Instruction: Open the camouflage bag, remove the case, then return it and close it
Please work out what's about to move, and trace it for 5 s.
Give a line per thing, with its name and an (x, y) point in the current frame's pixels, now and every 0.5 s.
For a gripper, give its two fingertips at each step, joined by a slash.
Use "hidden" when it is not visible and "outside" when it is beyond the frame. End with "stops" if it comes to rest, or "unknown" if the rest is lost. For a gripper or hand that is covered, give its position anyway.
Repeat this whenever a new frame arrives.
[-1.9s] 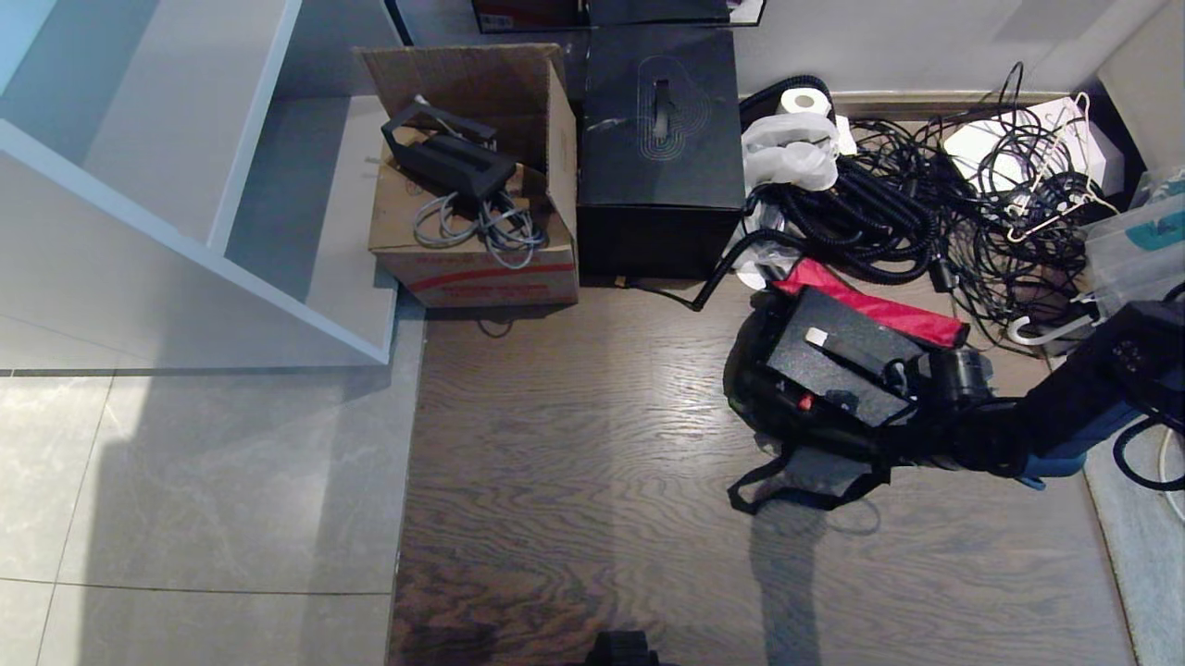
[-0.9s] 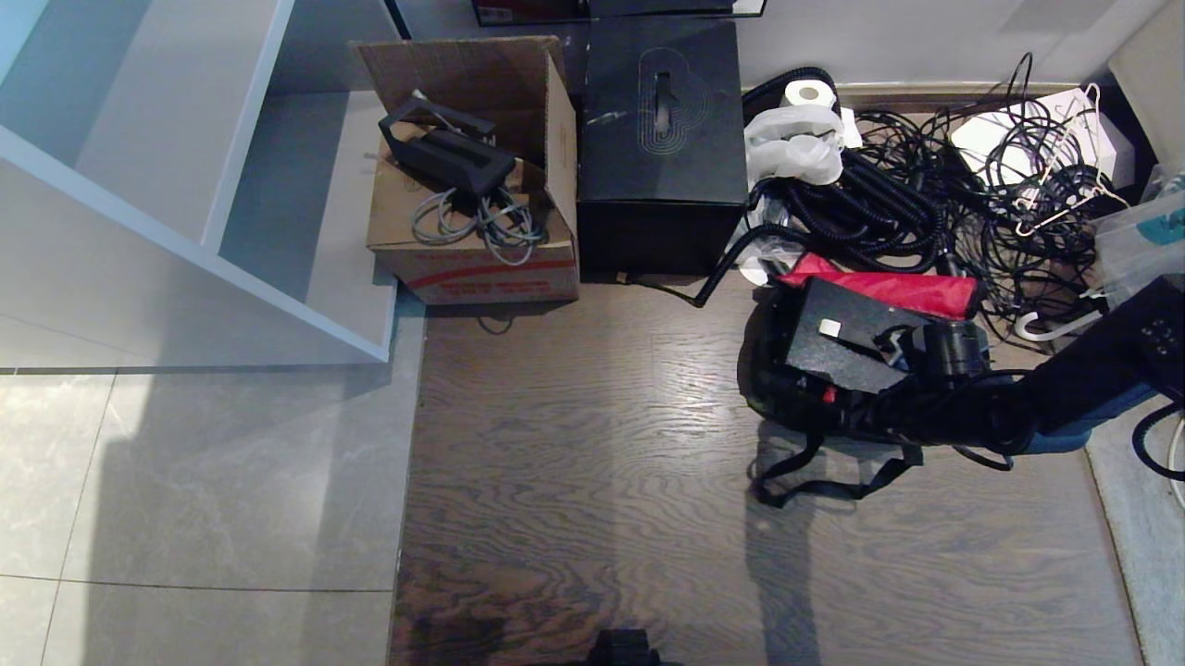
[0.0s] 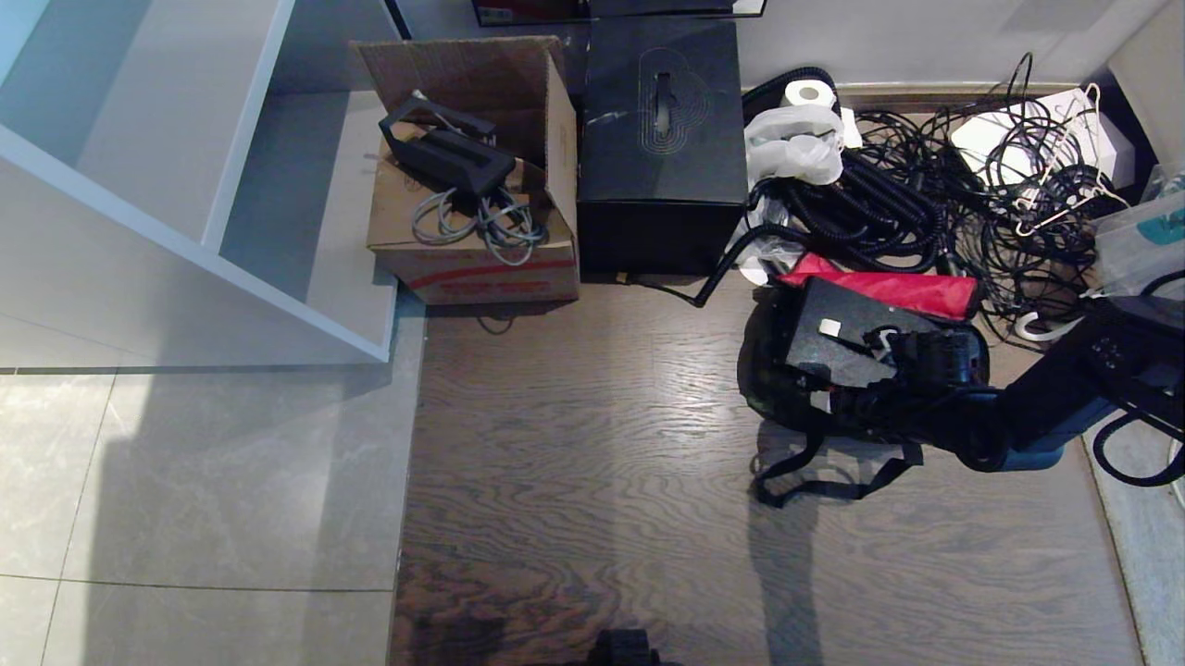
robot's right gripper: (818, 400)/(870, 402) (815, 408)/(872, 399) (817, 434)/(875, 408) (824, 446)/(871, 397) (828, 474)/(866, 420) (824, 456)/(864, 403) (822, 452)/(862, 401) (823, 445)/(866, 397) (820, 455)/(864, 411) (824, 454)/(860, 417) (841, 445)/(844, 441)

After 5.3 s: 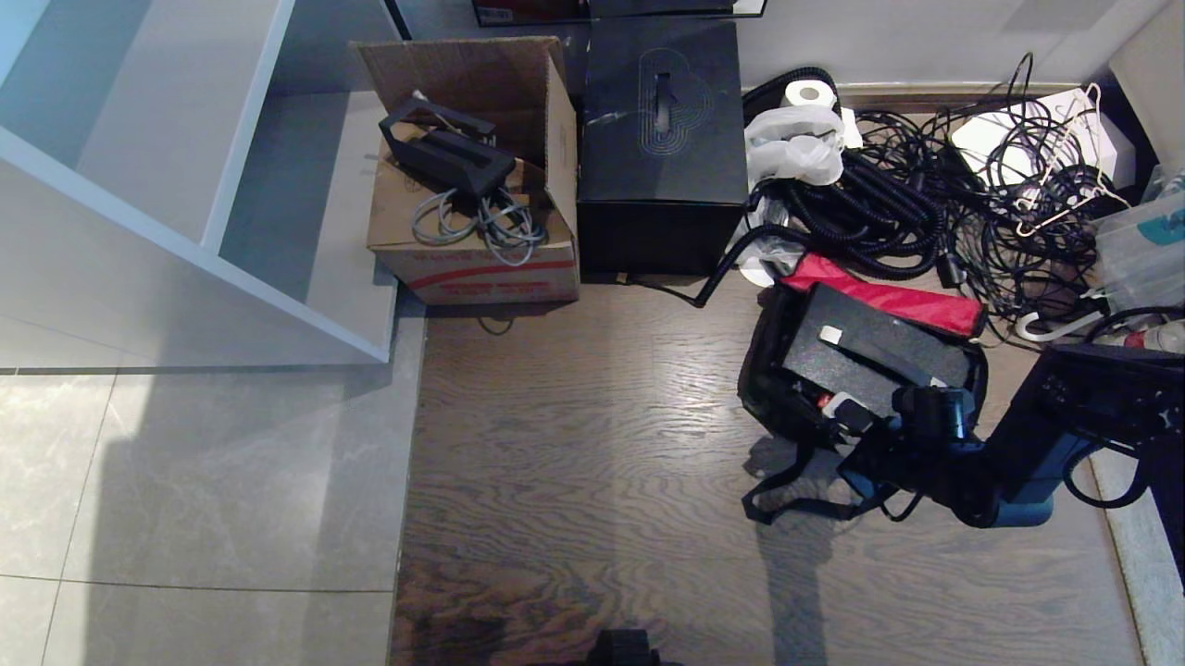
camouflage bag with red lining: (861, 359) (869, 360) (879, 373) (872, 394) stops
black case with handle: (872, 357) (884, 353) (892, 369) (885, 405) (883, 415) stops
robot's right gripper: (841, 452)/(842, 451) (875, 429)/(875, 427) (902, 448)/(902, 447) (898, 491)/(900, 482) (886, 522)/(895, 479) (821, 496)/(849, 462) (782, 433)/(791, 430) (776, 402)/(777, 402) (801, 414)/(802, 413) (859, 422)/(860, 421) (810, 414)/(811, 413)

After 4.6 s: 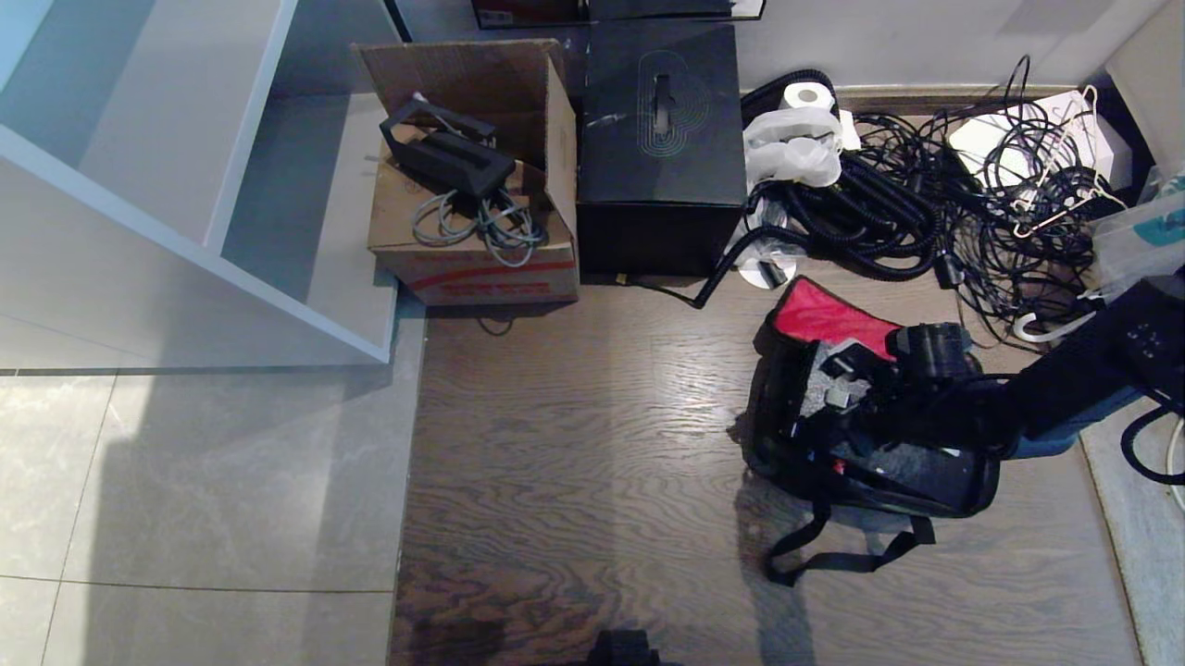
camouflage bag with red lining: (872, 403) (872, 403) (875, 404) (886, 406) (946, 418) (952, 420) stops
black case with handle: (885, 420) (887, 421) (889, 424) (899, 429) (963, 448) stops
robot's right gripper: (848, 418)/(849, 418) (802, 415)/(803, 414) (781, 425)/(782, 425) (807, 419)/(808, 419) (881, 441)/(882, 440) (848, 425)/(849, 424) (826, 403)/(836, 399) (822, 399)/(863, 381) (821, 414)/(874, 393) (813, 420)/(869, 402) (826, 420)/(853, 412)

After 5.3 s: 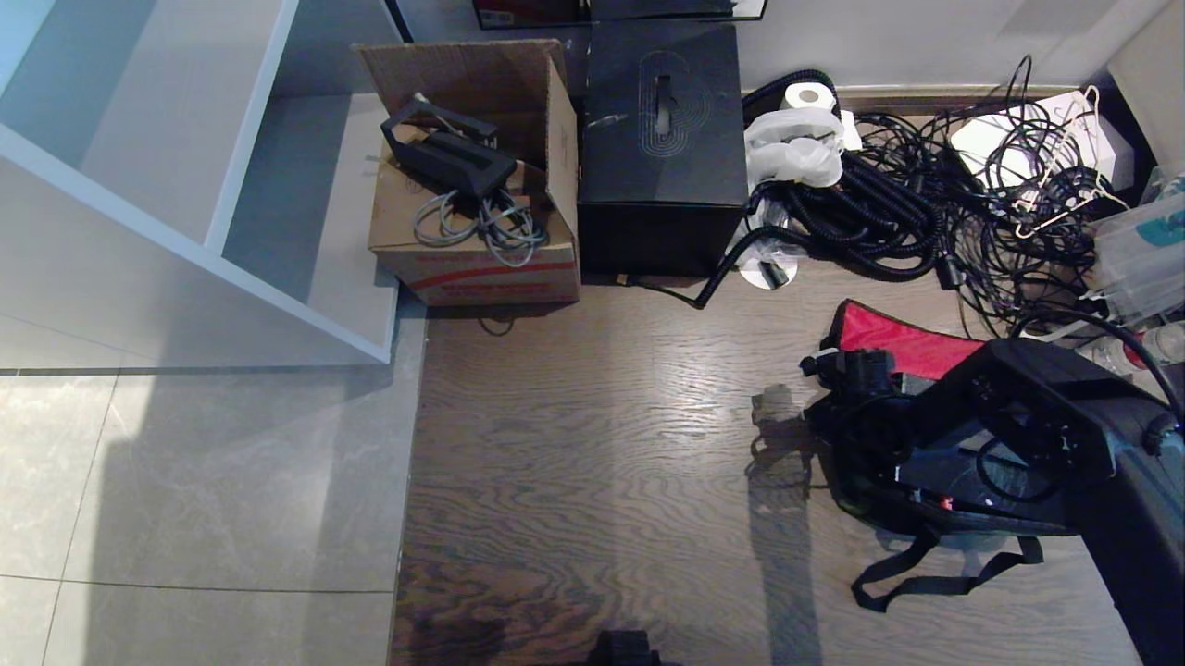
camouflage bag with red lining: (957, 424) (961, 433) (961, 438) (932, 437) (930, 437) (930, 437) (930, 437) (930, 437) (909, 438) (877, 439) (864, 440)
black case with handle: (972, 451) (971, 450) (978, 453) (947, 452) (944, 453) (944, 453) (944, 453) (944, 453) (924, 454) (892, 456) (878, 457)
robot's right gripper: (840, 412)/(841, 412) (858, 390)/(860, 390) (874, 404)/(876, 403) (827, 427)/(851, 417) (843, 403)/(889, 382) (968, 384)/(971, 383) (1077, 411)/(1079, 411) (1105, 443)/(1107, 443) (1040, 454)/(1041, 455) (986, 480)/(987, 480) (957, 458)/(958, 459)

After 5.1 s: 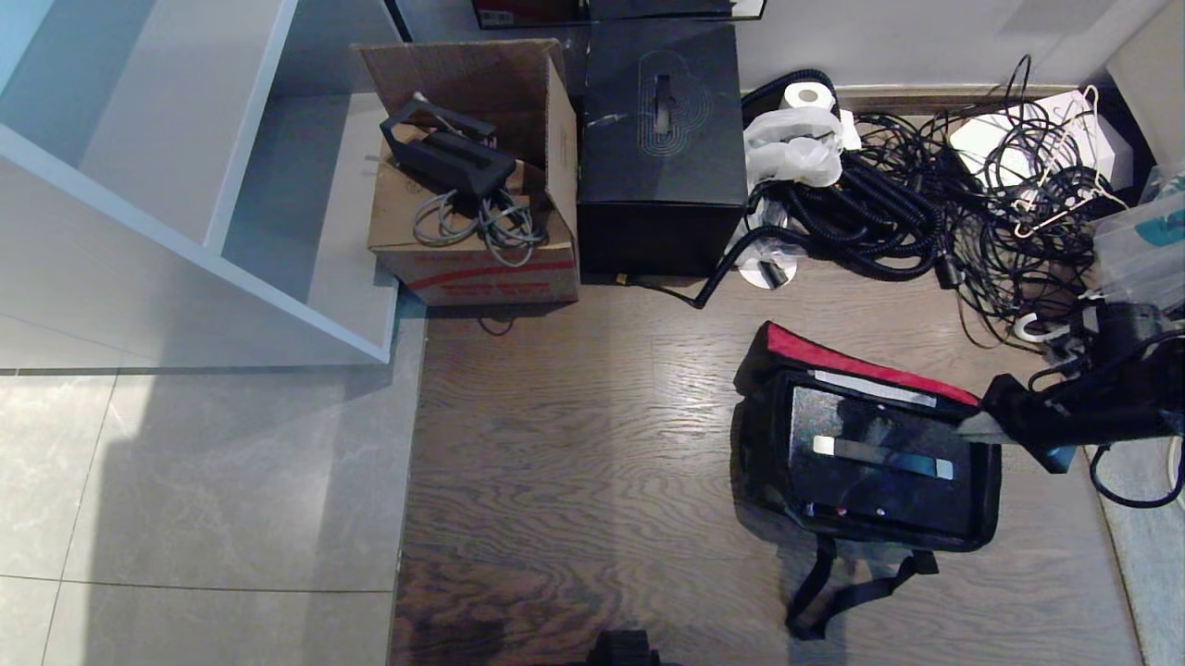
robot's right gripper: (964, 432)/(965, 433) (1004, 382)/(1005, 383) (981, 375)/(998, 399) (975, 367)/(992, 415) (968, 353)/(979, 409) (963, 353)/(969, 403) (966, 374)/(966, 376) (978, 357)/(978, 360) (1002, 392)/(1003, 394) (1010, 416)/(1017, 424) (975, 415)/(999, 448)

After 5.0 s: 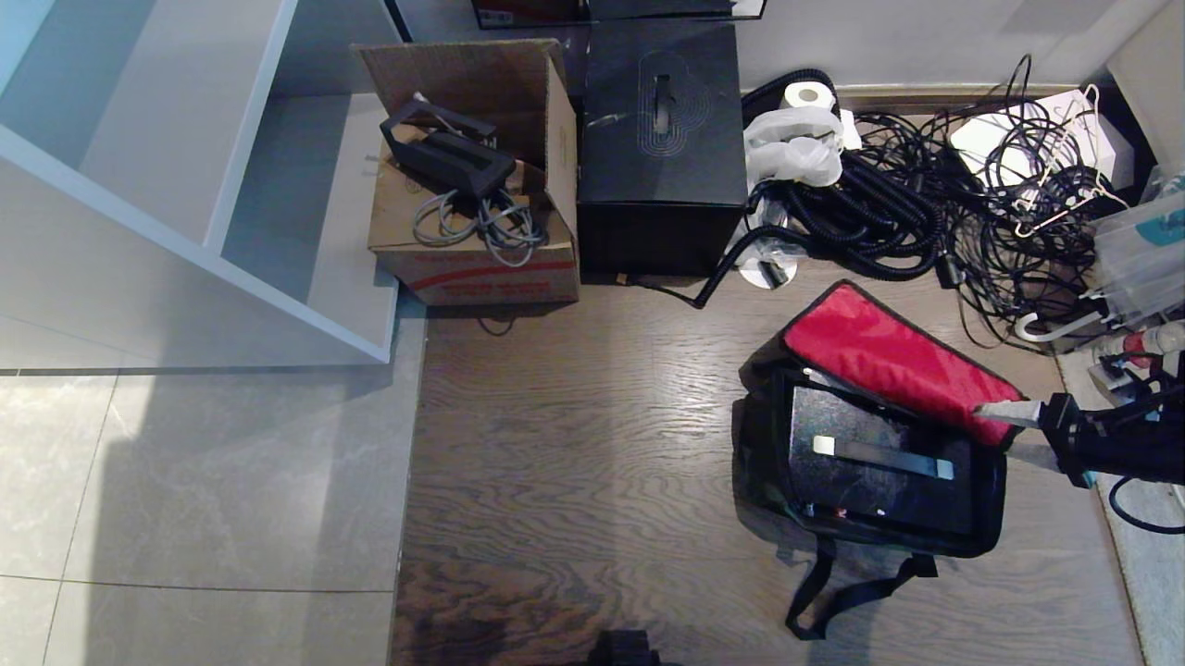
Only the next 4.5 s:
camouflage bag with red lining: (872, 424) (865, 438) (865, 438) (865, 438) (844, 439) (821, 440) (801, 440) (793, 435) stops
black case with handle: (878, 457) (878, 457) (878, 457) (878, 457) (855, 456) (832, 454) (810, 453) (799, 449) stops
robot's right gripper: (975, 415)/(999, 448) (969, 463)/(998, 508) (1019, 421)/(1050, 448) (1053, 466)/(1054, 467) (1001, 475)/(1002, 475) (968, 482)/(969, 483) (901, 490)/(902, 490) (900, 447)/(901, 448) (936, 399)/(937, 400) (920, 396)/(920, 397)

